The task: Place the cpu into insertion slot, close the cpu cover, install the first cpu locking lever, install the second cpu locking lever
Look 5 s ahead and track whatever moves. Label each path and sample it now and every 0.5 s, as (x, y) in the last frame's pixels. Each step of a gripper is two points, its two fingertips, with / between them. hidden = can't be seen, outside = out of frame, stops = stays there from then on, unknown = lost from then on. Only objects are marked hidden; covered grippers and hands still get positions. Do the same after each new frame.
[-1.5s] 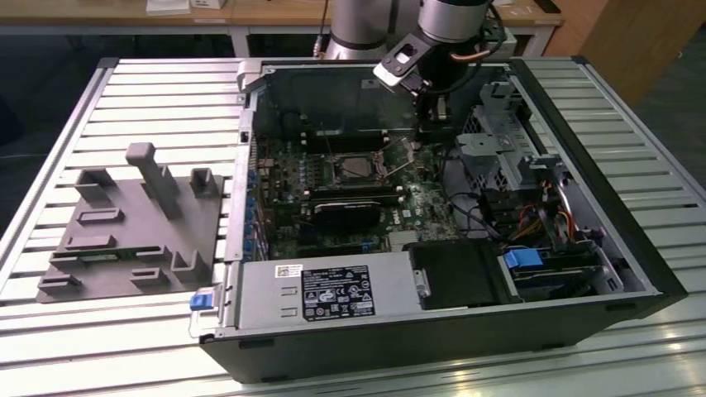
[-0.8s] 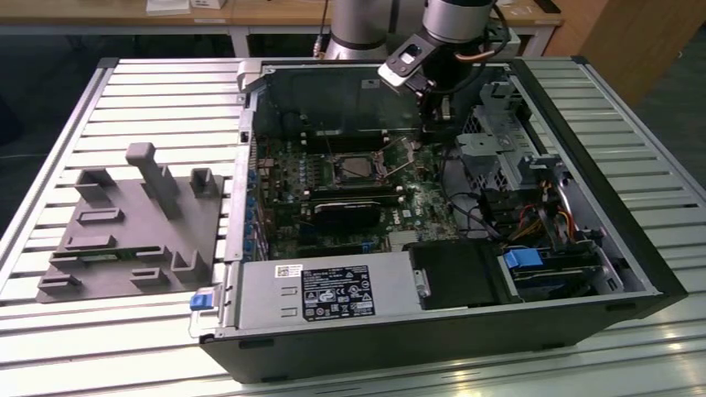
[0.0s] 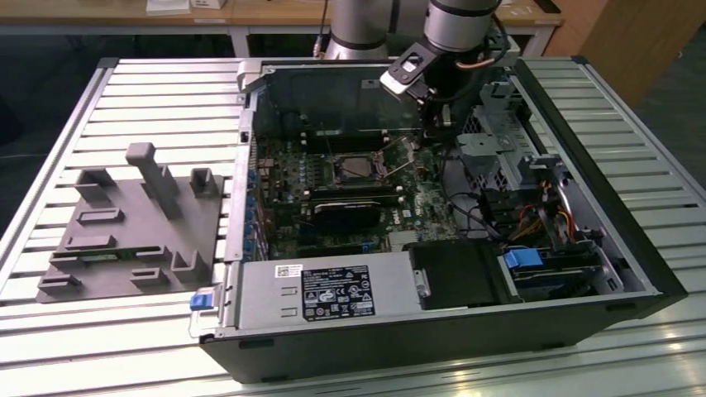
gripper: (421, 150)/(421, 150) (420, 153)/(420, 153) (420, 156)/(420, 156) (419, 156)/(419, 156) (415, 156)/(415, 156) (414, 156)/(414, 156) (414, 156)/(414, 156) (411, 156)/(411, 156) (408, 156)/(408, 156) (404, 155)/(404, 155) (398, 155)/(398, 155)

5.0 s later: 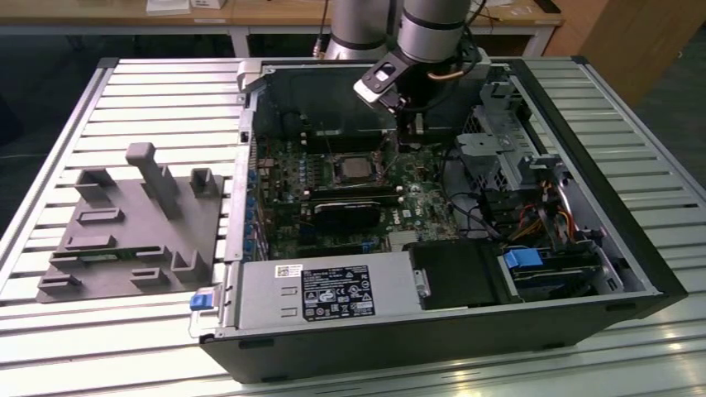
metal cpu locking lever: (382, 141) (378, 141) (375, 141) (372, 141) (368, 142) (365, 144) (362, 146) (361, 146) (360, 147) stops
metal cpu locking lever: (390, 163) (387, 163) (383, 163) (380, 163) (376, 164) (373, 165) (371, 165) stops
gripper: (398, 155)/(398, 155) (393, 155)/(393, 155) (386, 155)/(386, 155) (382, 155)/(382, 155) (379, 155)/(379, 155) (374, 156)/(374, 156) (371, 156)/(370, 156) (368, 157)/(368, 157) (365, 157)/(365, 157) (363, 160)/(363, 159) (358, 162)/(358, 162)

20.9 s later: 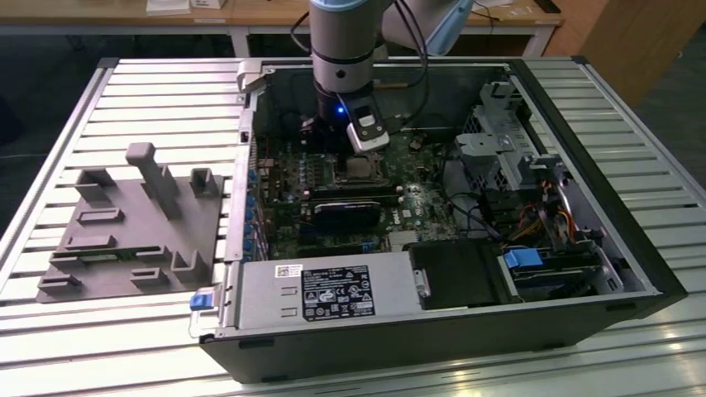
gripper: (343, 170)/(343, 170) (343, 168)/(343, 168) (345, 168)/(345, 168) (352, 168)/(352, 168) (355, 167)/(355, 167) (356, 164)/(355, 164) (356, 159)/(356, 159) stops

